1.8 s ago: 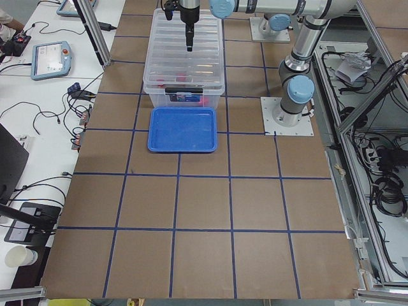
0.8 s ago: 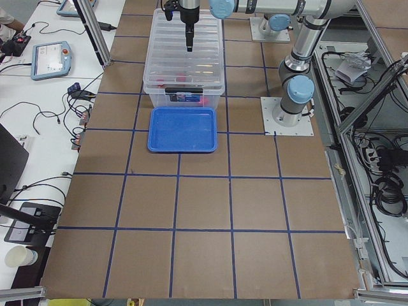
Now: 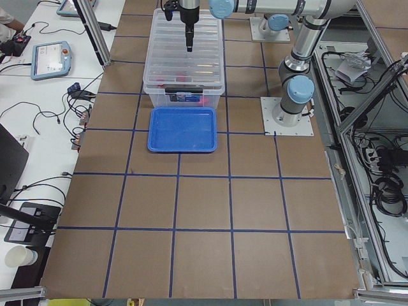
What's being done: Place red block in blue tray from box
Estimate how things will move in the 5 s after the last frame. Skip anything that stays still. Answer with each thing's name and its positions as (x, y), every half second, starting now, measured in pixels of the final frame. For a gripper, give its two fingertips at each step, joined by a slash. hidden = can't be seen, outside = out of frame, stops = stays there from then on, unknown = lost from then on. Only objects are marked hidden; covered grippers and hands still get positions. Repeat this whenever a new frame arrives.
clear plastic box lid: (185, 47) (185, 47) (185, 47) (185, 47) (185, 47) (185, 44) (185, 40) (186, 36) (186, 33) (186, 29) (186, 26)
robot's left gripper: (190, 52)/(190, 39) (190, 52)/(190, 39) (190, 52)/(190, 39) (190, 52)/(190, 39) (190, 52)/(190, 40) (190, 52)/(190, 40) (190, 52)/(190, 40) (190, 52)/(190, 40) (189, 53)/(190, 40) (186, 59)/(186, 46) (183, 71)/(183, 58)
robot's right gripper: outside (187, 7)/outside (187, 12)/(191, 4) (187, 14)/(190, 6) (187, 15)/(190, 7) (186, 15)/(190, 7) (186, 12)/(189, 3) (186, 6)/outside (187, 1)/outside outside outside

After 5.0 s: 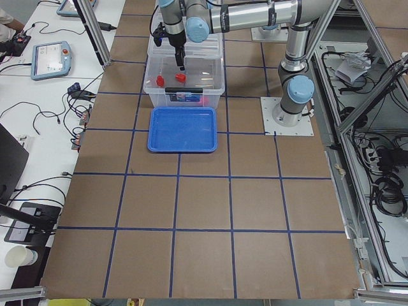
red block: hidden hidden hidden hidden hidden hidden hidden hidden hidden (176, 81) (178, 99)
robot's left gripper: (183, 70)/(184, 58) (178, 82)/(180, 70) (183, 88)/(185, 76) (185, 93)/(187, 81) (186, 96)/(188, 84) (185, 98)/(186, 87) (185, 97)/(186, 90) (181, 92)/(181, 88) (179, 77)/(179, 72) (175, 85)/(176, 79) (177, 117)/(179, 111)

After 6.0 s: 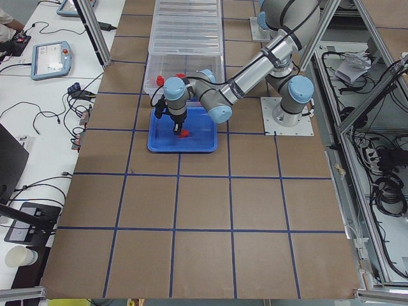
clear plastic box lid: (187, 24) (187, 24) (187, 24) (187, 24) (187, 25) (186, 29) (186, 36) (185, 41) (185, 45) stops
robot's left gripper: (180, 134)/(182, 124) (175, 112)/(179, 97) (178, 67)/(180, 54) (188, 45)/(190, 32) (186, 43)/(189, 30) (184, 47)/(187, 34) (191, 46)/(193, 33) stops
robot's right gripper: outside outside outside outside outside outside (192, 2)/outside (191, 7)/outside stops

